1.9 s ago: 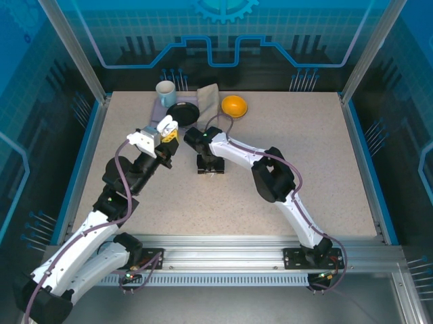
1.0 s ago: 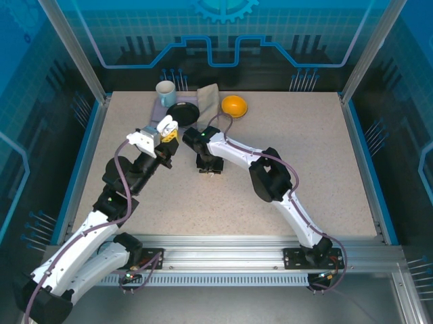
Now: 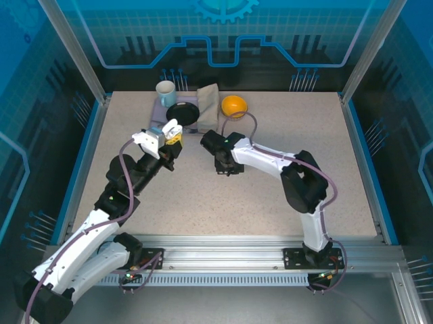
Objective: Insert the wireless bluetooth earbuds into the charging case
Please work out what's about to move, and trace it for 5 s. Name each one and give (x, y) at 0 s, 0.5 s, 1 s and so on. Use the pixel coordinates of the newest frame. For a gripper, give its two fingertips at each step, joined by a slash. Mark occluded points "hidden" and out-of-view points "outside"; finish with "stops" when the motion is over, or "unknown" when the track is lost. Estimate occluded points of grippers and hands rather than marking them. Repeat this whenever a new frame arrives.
white charging case: (173, 130) (174, 131) (176, 132) (176, 132) (176, 132) (176, 132) (176, 132) (176, 132) (177, 131) (177, 131) (183, 132)
robot's left gripper: (174, 131)/(179, 134) (176, 133)/(181, 136) (177, 133)/(182, 136) (177, 133)/(182, 136) (177, 133)/(182, 136) (177, 133)/(182, 136) (177, 133)/(182, 136) (177, 133)/(182, 136) (177, 133)/(182, 136) (177, 133)/(182, 136) (184, 133)/(188, 137)
robot's right gripper: (229, 170)/(232, 170) (227, 173)/(231, 173) (219, 185)/(225, 183) (214, 175)/(227, 174) (215, 177)/(227, 179) (216, 180)/(227, 182) (218, 182)/(226, 184) (218, 183)/(225, 184) (219, 183)/(224, 184) (228, 180)/(234, 181) (237, 158)/(243, 159)

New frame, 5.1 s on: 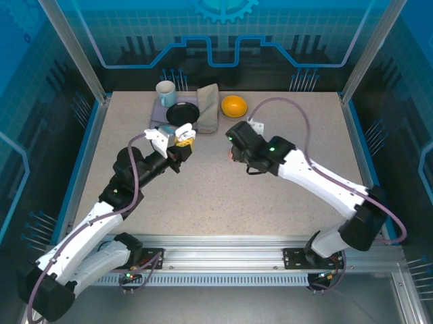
white charging case: (185, 133) (205, 137) (216, 134) (220, 134) (221, 134) (221, 133) (221, 133) (221, 133) (222, 132) stops
robot's left gripper: (187, 135)/(192, 139) (207, 142)/(211, 146) (219, 138)/(222, 142) (223, 137)/(225, 142) (226, 138)/(228, 144) (225, 135)/(227, 141) stops
robot's right gripper: (240, 149)/(246, 150) (246, 122)/(252, 122) (234, 121)/(240, 119) (231, 120)/(237, 117) (233, 123)/(239, 120) (232, 127)/(237, 124) (230, 128)/(236, 125) (227, 132)/(233, 128) (226, 135)/(232, 130) (225, 135)/(235, 128) (220, 136)/(231, 128)

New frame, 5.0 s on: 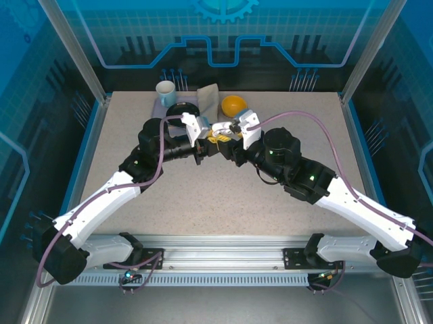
white charging case: (221, 129) (220, 129) (219, 130) (220, 132) (222, 135) (223, 138) (224, 141) (221, 170) (219, 171) (218, 167) (218, 166)
robot's left gripper: (225, 133)/(227, 138) (225, 132)/(227, 138) (225, 132)/(227, 138) (224, 135)/(227, 140) (224, 135)/(227, 140) (224, 136)/(227, 141) (224, 138)/(226, 142) (221, 172)/(224, 173) (219, 174)/(223, 174) (204, 168)/(220, 164) (181, 147)/(200, 147)
robot's right gripper: (220, 136)/(231, 128) (220, 136)/(236, 125) (226, 124)/(242, 116) (239, 95)/(254, 97) (222, 115)/(235, 116) (234, 134)/(246, 134) (253, 143)/(267, 146) (254, 153)/(267, 158) (252, 152)/(266, 157) (252, 152)/(266, 157) (256, 149)/(276, 155)

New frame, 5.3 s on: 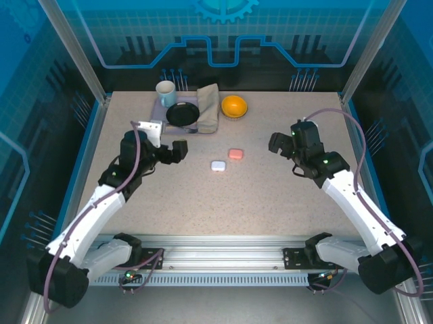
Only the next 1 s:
robot's left gripper: (160, 137)/(184, 141) (140, 157)/(165, 159) (143, 156)/(165, 156)
robot's right gripper: (277, 140)/(301, 148) (295, 156)/(320, 159) (284, 155)/(307, 154)

